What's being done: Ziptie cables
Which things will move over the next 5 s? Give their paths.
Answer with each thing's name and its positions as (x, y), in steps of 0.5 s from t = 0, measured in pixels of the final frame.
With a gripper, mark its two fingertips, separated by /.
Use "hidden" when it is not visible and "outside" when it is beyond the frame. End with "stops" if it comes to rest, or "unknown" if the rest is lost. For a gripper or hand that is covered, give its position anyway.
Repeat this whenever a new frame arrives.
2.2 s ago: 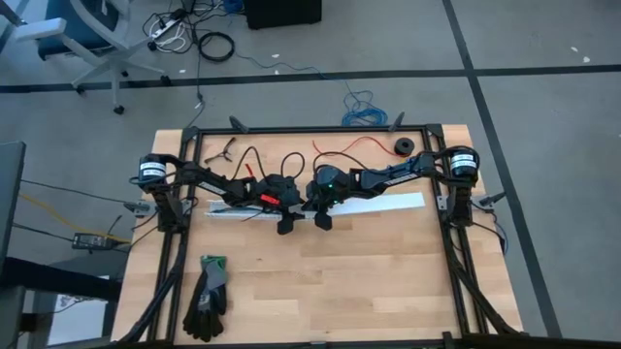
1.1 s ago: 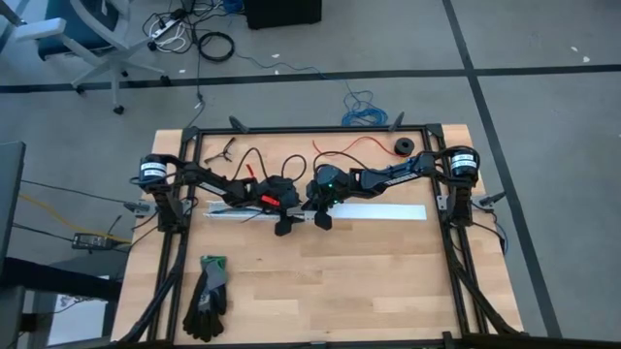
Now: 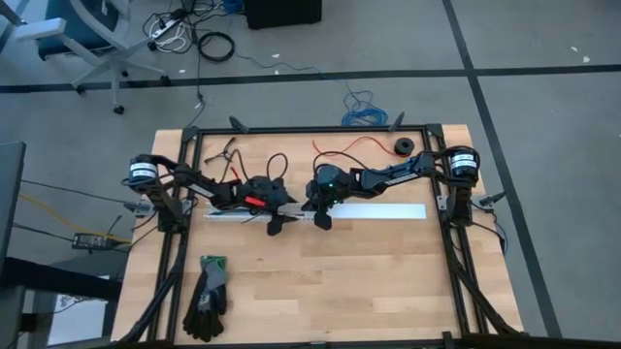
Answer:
white cable duct cover: (365, 210) (365, 210) (365, 211) (362, 211) (357, 211) (355, 210) (354, 210) (352, 208) (350, 207) (345, 204) (343, 202)
robot's left gripper: (299, 204)/(299, 219) (298, 205)/(298, 220) (298, 206)/(298, 218) (298, 207)/(298, 218) (298, 207)/(298, 218) (298, 205)/(297, 220) (294, 206)/(294, 221) (287, 205)/(287, 220) (284, 204)/(285, 219) (286, 204)/(286, 216) (286, 201)/(288, 213)
robot's right gripper: (302, 210)/(302, 210) (302, 210)/(302, 210) (301, 210)/(301, 210) (314, 210)/(314, 210) (305, 210)/(305, 210) (303, 209)/(303, 209) (303, 209)/(303, 209) (303, 209)/(303, 209) (302, 210)/(302, 210) (303, 207)/(303, 207) (289, 203)/(289, 203)

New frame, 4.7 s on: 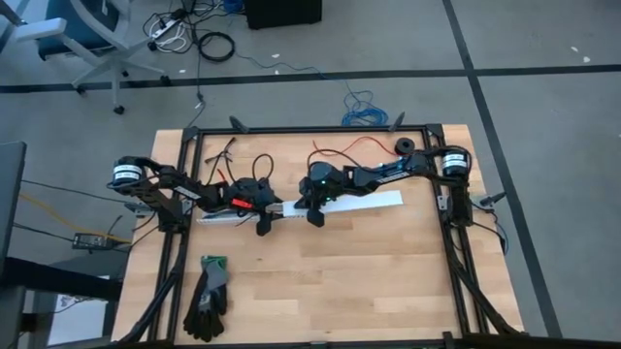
black zip tie: (252, 216) (253, 215) (253, 216) (252, 218) (252, 217) (251, 216) (251, 216) (250, 216) (251, 216) (252, 216) (233, 235)
robot's left gripper: (286, 203)/(286, 215) (286, 201)/(287, 214) (282, 206)/(283, 222) (277, 208)/(277, 223) (279, 207)/(280, 222) (277, 204)/(278, 219) (277, 202)/(279, 216) (278, 202)/(280, 214) (279, 202)/(281, 214) (279, 201)/(281, 217) (271, 203)/(274, 218)
robot's right gripper: (297, 209)/(297, 209) (289, 202)/(289, 202) (289, 202)/(289, 202) (289, 202)/(289, 202) (290, 206)/(290, 206) (290, 206)/(290, 206) (290, 206)/(290, 206) (297, 204)/(297, 204) (285, 206)/(285, 206) stops

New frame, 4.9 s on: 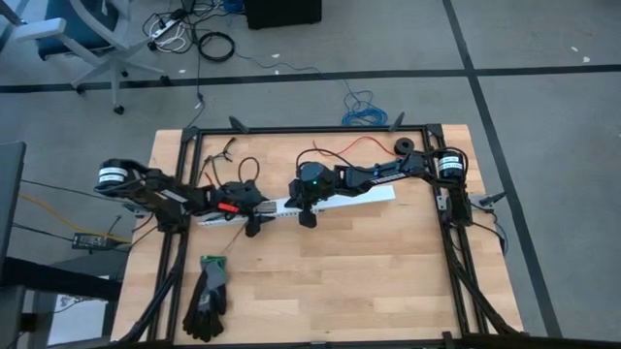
white cable duct cover: (336, 199) (335, 200) (336, 199) (344, 197) (352, 195) stops
slotted cable duct with wires: (259, 210) (259, 210) (259, 208) (269, 208) (278, 207) stops
black zip tie: (237, 235) (219, 236) (222, 236) (232, 233) (242, 231) (247, 230) (248, 230) (253, 229) (257, 235) stops
robot's left gripper: (273, 203)/(276, 219) (263, 205)/(265, 220) (265, 202)/(267, 216) (270, 199)/(272, 212) (284, 199)/(286, 212) (287, 199)/(289, 212) (288, 198)/(290, 213) (290, 196)/(292, 212) (295, 198)/(297, 213) stops
robot's right gripper: (285, 206)/(285, 206) (285, 205)/(285, 205) (285, 206)/(285, 206) (289, 203)/(289, 203) (301, 201)/(301, 201) (286, 199)/(286, 199) (291, 198)/(291, 198) (298, 195)/(298, 195) (302, 200)/(302, 200) stops

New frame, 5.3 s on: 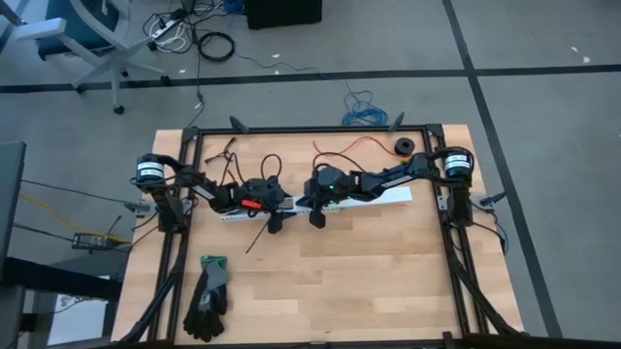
black zip tie: (260, 234) (259, 232) (260, 231) (260, 230) (253, 230) (246, 231) (242, 229) (241, 230) (242, 232) (235, 228) (231, 226)
robot's left gripper: (295, 200)/(297, 215) (295, 200)/(297, 214) (293, 201)/(294, 214) (292, 200)/(295, 215) (287, 200)/(290, 216) (285, 201)/(287, 217) (284, 202)/(286, 215) (284, 202)/(286, 216) (284, 202)/(286, 216) (281, 201)/(283, 217) (274, 204)/(277, 219)

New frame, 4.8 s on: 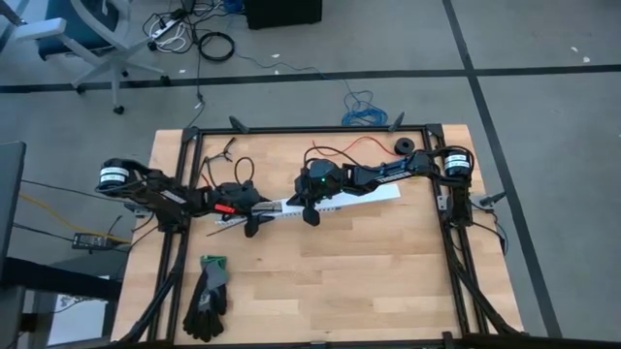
white cable duct cover: (341, 199) (342, 201) (342, 199) (338, 199) (332, 200) (333, 201) (332, 201) (331, 201) (328, 200) stops
robot's left gripper: (272, 203)/(275, 219) (275, 203)/(278, 218) (275, 204)/(277, 216) (275, 204)/(277, 216) (275, 204)/(277, 218) (274, 201)/(276, 216) (268, 204)/(270, 219) (269, 205)/(270, 218) (269, 204)/(271, 217) (270, 202)/(273, 218) (260, 207)/(262, 222)

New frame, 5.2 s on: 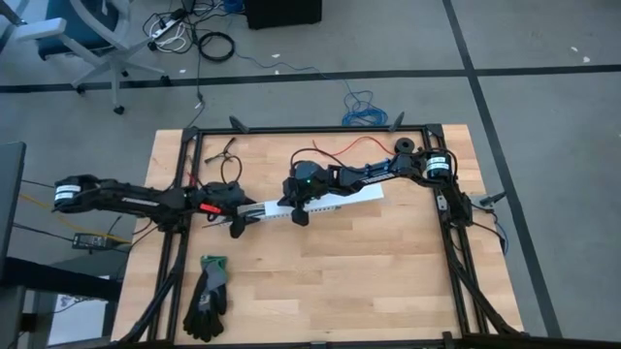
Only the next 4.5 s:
robot's left gripper: (257, 205)/(260, 220) (254, 207)/(258, 222) (255, 203)/(258, 221) (257, 204)/(260, 220) (258, 206)/(260, 219) (258, 206)/(260, 218) (258, 204)/(261, 219) (260, 206)/(262, 221) (252, 210)/(254, 225) (247, 213)/(250, 228)

